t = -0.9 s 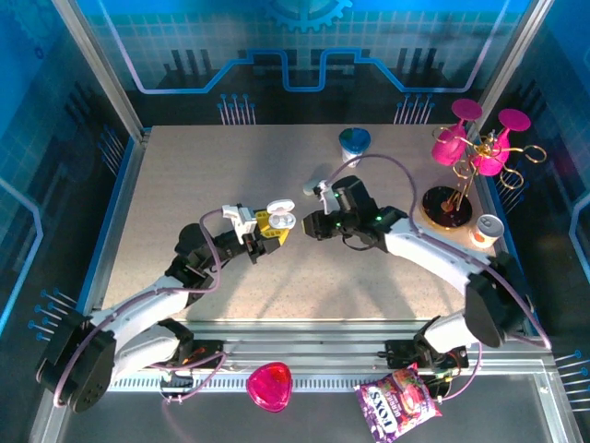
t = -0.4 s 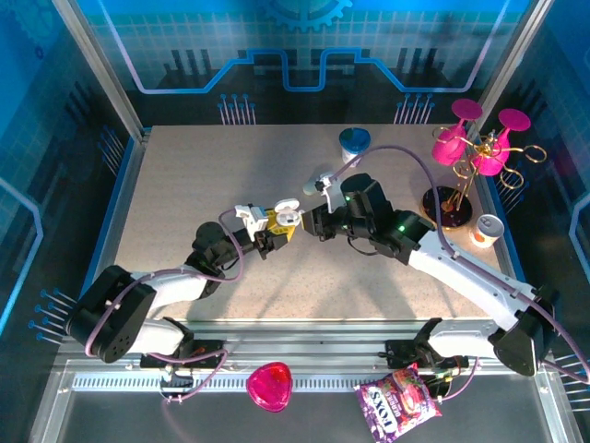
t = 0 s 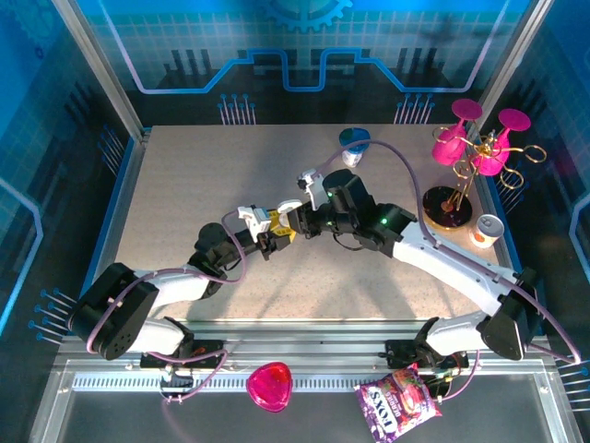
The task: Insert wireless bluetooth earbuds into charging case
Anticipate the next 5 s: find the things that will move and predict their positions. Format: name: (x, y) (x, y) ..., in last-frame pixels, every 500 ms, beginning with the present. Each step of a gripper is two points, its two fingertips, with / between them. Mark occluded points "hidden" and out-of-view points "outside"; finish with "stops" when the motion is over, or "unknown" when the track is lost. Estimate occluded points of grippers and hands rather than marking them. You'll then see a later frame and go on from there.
white earbud charging case: (290, 213) (293, 212) (293, 211) (295, 213) (298, 225) (298, 223) (299, 222) (301, 221) (316, 221) (321, 230) (325, 234)
left gripper: (289, 210)/(297, 228) (291, 209)/(299, 226) (291, 208)/(299, 226) (293, 209)/(301, 227) (299, 219)/(304, 239) (295, 214)/(303, 233) (295, 213)/(304, 232) (294, 210)/(306, 237) (283, 221)/(301, 256) (275, 234)/(295, 261) (270, 231)/(293, 253)
right gripper: (291, 219)/(293, 225) (289, 218)/(291, 224) (290, 217)/(292, 223) (295, 213)/(297, 221) (301, 210)/(302, 217) (302, 213)/(304, 225) (299, 216)/(303, 230) (300, 215)/(305, 229) (315, 216)/(320, 228) (319, 224)/(324, 235) (324, 227)/(327, 240)

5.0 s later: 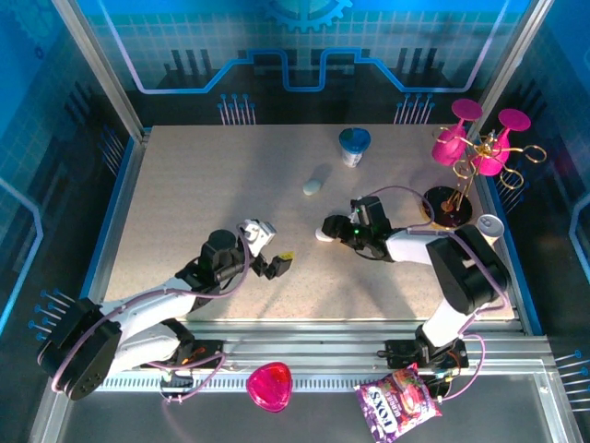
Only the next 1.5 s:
left gripper: (270, 231)/(293, 253) (253, 223)/(271, 236) (235, 215)/(248, 219) (221, 209)/(230, 206)
right gripper: (324, 227)/(327, 240) (344, 223)/(348, 234) (364, 218)/(368, 229) (380, 215)/(384, 224)

